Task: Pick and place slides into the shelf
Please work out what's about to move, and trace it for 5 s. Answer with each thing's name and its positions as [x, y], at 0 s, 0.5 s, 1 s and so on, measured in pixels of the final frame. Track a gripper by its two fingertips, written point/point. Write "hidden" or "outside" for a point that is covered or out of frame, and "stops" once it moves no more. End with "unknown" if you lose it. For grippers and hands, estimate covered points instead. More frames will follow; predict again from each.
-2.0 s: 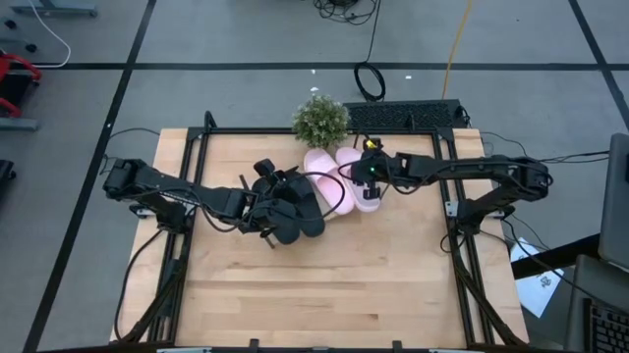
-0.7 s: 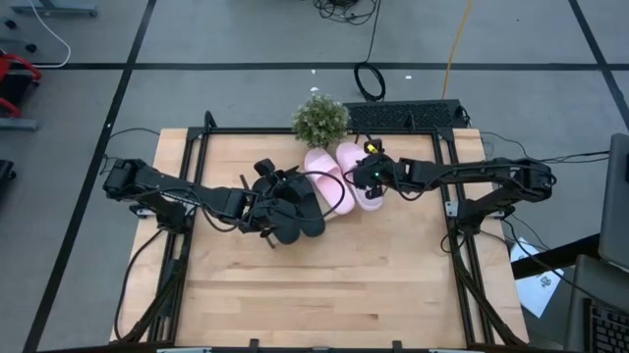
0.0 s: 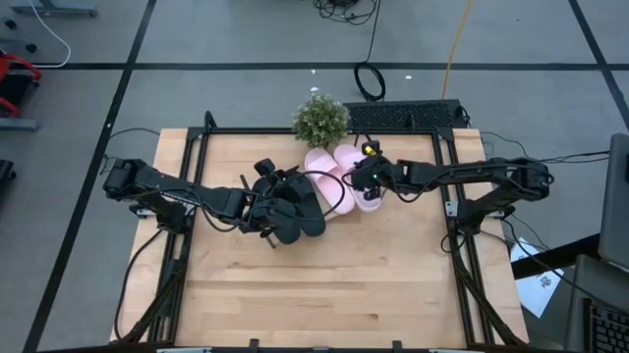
robot's right gripper: [355, 164]/[355, 164] [351, 169]/[351, 169] [350, 171]/[350, 170] [351, 172]/[351, 170] [352, 172]/[352, 164] [351, 179]/[350, 169] [351, 205]/[349, 195] [348, 214]/[346, 203] [347, 217]/[345, 209] [346, 213]/[345, 210] [346, 212]/[346, 212]

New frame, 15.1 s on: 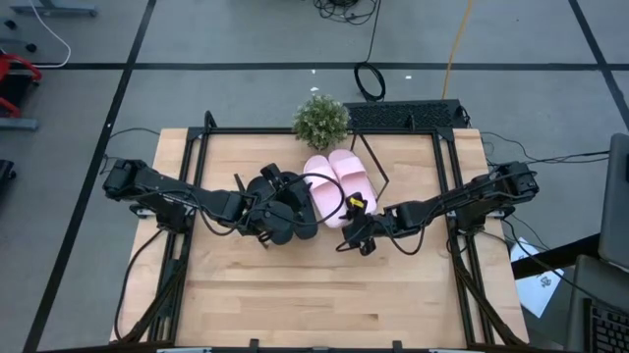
robot's left gripper: [307, 174]/[312, 181] [307, 174]/[312, 181] [308, 175]/[313, 183] [307, 177]/[311, 185] [253, 175]/[258, 185] [239, 224]/[240, 232] [239, 258]/[235, 267] [236, 265]/[231, 273] [239, 258]/[235, 267] [242, 253]/[238, 262] [242, 253]/[239, 262]
robot's right gripper: [342, 227]/[340, 218] [341, 225]/[339, 216] [342, 222]/[340, 212] [343, 229]/[340, 219] [388, 191]/[394, 179] [421, 227]/[417, 214] [425, 240]/[419, 229] [421, 257]/[414, 246] [414, 260]/[407, 248] [404, 252]/[399, 241] [402, 251]/[398, 239]

